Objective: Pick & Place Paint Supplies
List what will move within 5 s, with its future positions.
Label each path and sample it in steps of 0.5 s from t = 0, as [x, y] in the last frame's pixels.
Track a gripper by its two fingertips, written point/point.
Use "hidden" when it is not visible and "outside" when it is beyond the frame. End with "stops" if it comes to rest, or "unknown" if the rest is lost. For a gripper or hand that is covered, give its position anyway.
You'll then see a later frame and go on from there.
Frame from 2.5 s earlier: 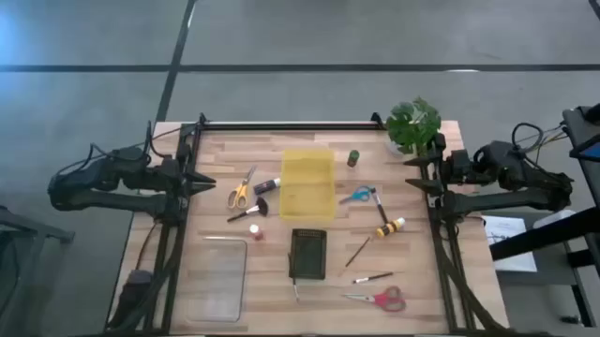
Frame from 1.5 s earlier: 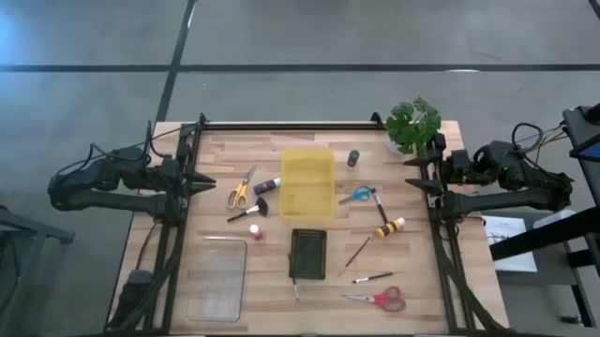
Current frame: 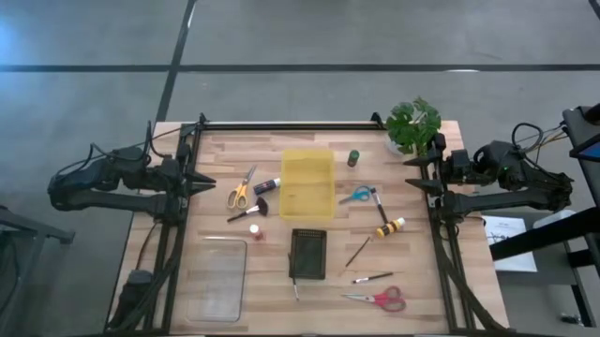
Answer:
robot's left gripper: [217, 182]/[217, 186] [217, 182]/[217, 186] [219, 180]/[219, 184] [241, 177]/[241, 181] [245, 200]/[244, 204] [254, 214]/[253, 231] [254, 224]/[253, 238] [256, 222]/[255, 234] [257, 224]/[257, 236] [259, 224]/[259, 231] [285, 218]/[285, 226]
robot's right gripper: [403, 180]/[401, 165] [396, 182]/[392, 170] [384, 192]/[380, 181] [383, 192]/[379, 182] [387, 192]/[383, 181] stops

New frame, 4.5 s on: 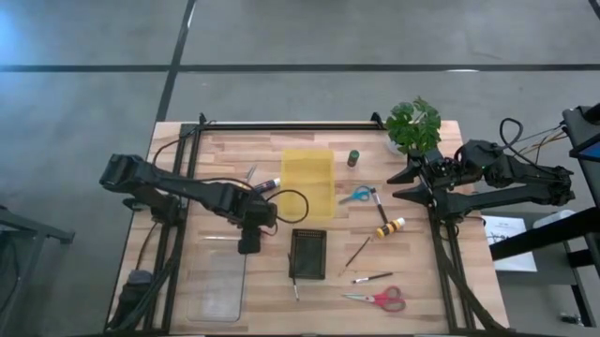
robot's left gripper: [259, 224]/[259, 231] [285, 218]/[285, 226] [313, 229]/[311, 237] [315, 233]/[313, 241] [317, 234]/[315, 242] [313, 234]/[311, 242] [306, 233]/[304, 241] [305, 235]/[303, 242] [311, 221]/[307, 241] [301, 183]/[300, 206] [294, 177]/[292, 201]
robot's right gripper: [391, 195]/[386, 183] [390, 193]/[386, 182] [392, 192]/[387, 181] [394, 192]/[389, 181] [394, 193]/[389, 181] [394, 193]/[389, 181] [394, 194]/[389, 182] [394, 194]/[389, 182] [394, 194]/[389, 182] [388, 207]/[387, 196] [406, 226]/[407, 215]

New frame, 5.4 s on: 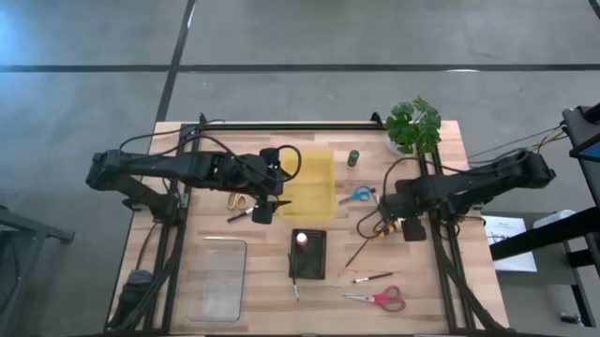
yellow paint bottle with white cap: [391, 227] [391, 227] [391, 227] [391, 227] [391, 227] hidden hidden [356, 213] [358, 209] [353, 213] [346, 219]
robot's left gripper: [293, 177]/[291, 200] [293, 177]/[291, 200] [293, 178]/[291, 201] [293, 178]/[291, 201] [293, 178]/[290, 201] [292, 179]/[290, 202] [320, 183]/[318, 207] [342, 195]/[341, 211] [349, 206]/[348, 212] [344, 213]/[343, 216] [343, 213]/[343, 216]
robot's right gripper: [404, 223]/[402, 211] [404, 226]/[402, 214] [406, 227]/[404, 216] [404, 229]/[402, 217] [404, 228]/[403, 222] [399, 227]/[398, 221] [377, 216]/[377, 209] [367, 215]/[366, 209] [364, 214]/[363, 208] [362, 216]/[361, 209] [361, 218]/[360, 211]

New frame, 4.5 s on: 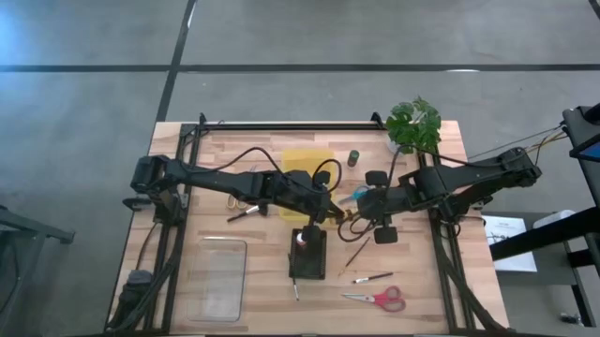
yellow paint bottle with white cap: [353, 213] [346, 219] [351, 220] [368, 224] [376, 235] [385, 246] [398, 258] [412, 270] [418, 275] [412, 277] [407, 275]
robot's left gripper: [344, 213]/[343, 216] [343, 213]/[343, 216] [341, 213]/[341, 215] [314, 205]/[313, 207] [301, 203]/[301, 205] [296, 205]/[295, 207] [295, 205]/[295, 207] [296, 208]/[295, 211] stops
robot's right gripper: [362, 216]/[361, 209] [361, 218]/[360, 211] [365, 217]/[365, 211] [384, 224]/[384, 217] [394, 238]/[393, 232] [395, 243]/[394, 237] [406, 262]/[407, 255] [426, 279]/[429, 273] [430, 281]/[433, 275] [424, 284]/[426, 277] [417, 282]/[421, 269]

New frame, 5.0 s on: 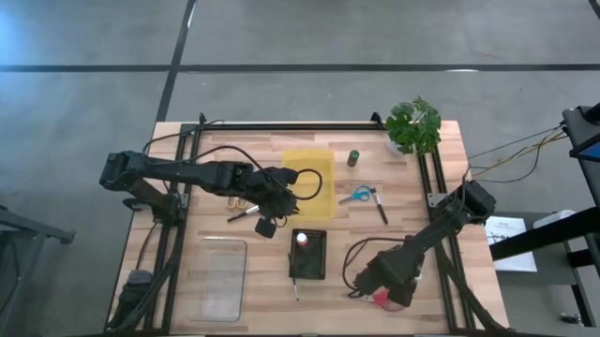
yellow paint bottle with white cap: [407, 275] [406, 273] hidden [414, 275] [414, 276] [413, 276] [401, 270] [367, 249] [340, 237] [320, 253] [315, 255]
robot's left gripper: [298, 210]/[298, 212] [298, 210]/[297, 212] [300, 211]/[299, 214] [300, 211]/[300, 213] [301, 211]/[300, 213] [301, 211]/[300, 213] [300, 211]/[299, 213] [288, 210]/[287, 212] [274, 201]/[274, 203] [267, 196]/[267, 198] [264, 194]/[264, 197]
robot's right gripper: [417, 282]/[421, 269] [401, 275]/[407, 258] [410, 283]/[419, 268] [411, 285]/[422, 272] [414, 284]/[424, 271] [415, 281]/[421, 272] [406, 275]/[409, 269] [371, 235]/[373, 228] [341, 231]/[341, 224] [324, 253]/[322, 246] [321, 256]/[320, 248]

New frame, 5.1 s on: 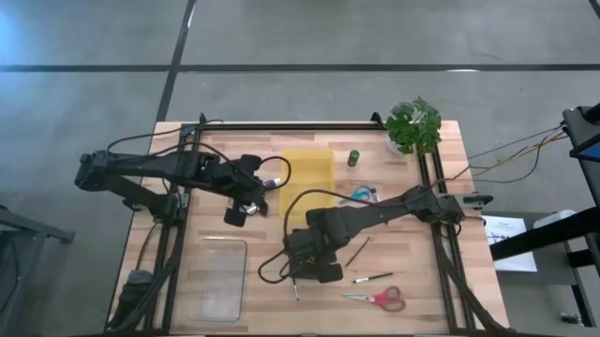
robot's right gripper: [321, 254]/[319, 246] [319, 243]/[318, 236] [321, 243]/[319, 236] [319, 241]/[317, 234] [320, 241]/[318, 235] [319, 241]/[316, 235] [319, 242]/[315, 232] [320, 237]/[316, 226] [338, 201]/[338, 188] [348, 168]/[351, 157] [346, 150]/[352, 143]

